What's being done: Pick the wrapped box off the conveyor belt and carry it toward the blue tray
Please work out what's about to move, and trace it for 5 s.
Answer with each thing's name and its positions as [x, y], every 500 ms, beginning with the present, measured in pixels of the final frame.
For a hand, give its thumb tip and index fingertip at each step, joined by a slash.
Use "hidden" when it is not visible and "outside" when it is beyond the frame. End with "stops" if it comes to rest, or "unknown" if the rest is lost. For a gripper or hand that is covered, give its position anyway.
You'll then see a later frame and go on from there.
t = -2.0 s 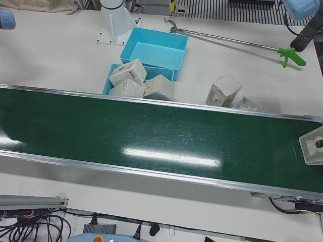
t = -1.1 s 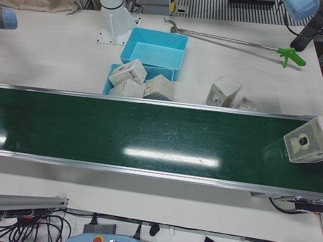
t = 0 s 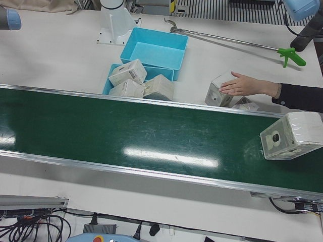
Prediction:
large wrapped white box: [293, 136] [281, 135] [271, 134] [261, 132] [253, 131] [241, 130] [230, 128] [219, 127] [211, 126] [203, 125] [193, 124]
wrapped white box with printed sides: [222, 90] [250, 81] hidden hidden hidden hidden hidden hidden hidden hidden hidden
human hand: [231, 72]/[221, 85] [263, 80]/[255, 87] outside outside outside outside outside outside outside outside outside

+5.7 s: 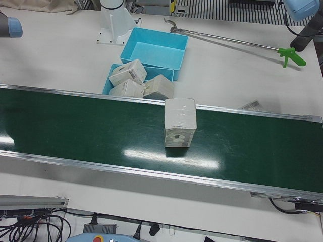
large wrapped white box: [180, 123] [166, 122] [153, 121] [145, 120] [136, 118] [124, 117] [114, 116] [104, 115] [95, 113] [87, 112] [79, 111]

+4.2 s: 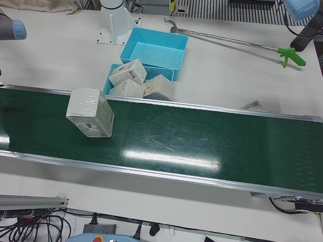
large wrapped white box: [91, 113] [83, 112] [76, 111] [65, 110] [55, 109] [47, 108] [40, 107] [35, 104] [30, 102] [37, 92] [67, 66]
five-fingered robot hand: outside outside [8, 84]/[0, 122] [11, 84]/[4, 122] [13, 83]/[7, 122] [14, 80]/[5, 120] [15, 79]/[6, 116] [19, 78]/[10, 111] [22, 78]/[14, 106] [34, 70]/[27, 95] [62, 48]/[56, 73]

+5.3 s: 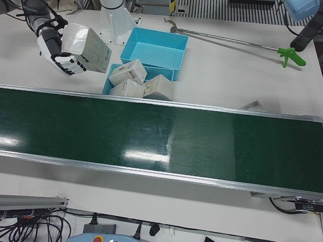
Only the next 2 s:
large wrapped white box: [86, 49] [102, 50] [120, 52] [140, 55] [140, 64]
five-fingered robot hand: [81, 33]/[75, 58] [98, 33]/[92, 58] [115, 35]/[114, 60] [134, 37]/[139, 63] [127, 29]/[133, 72]

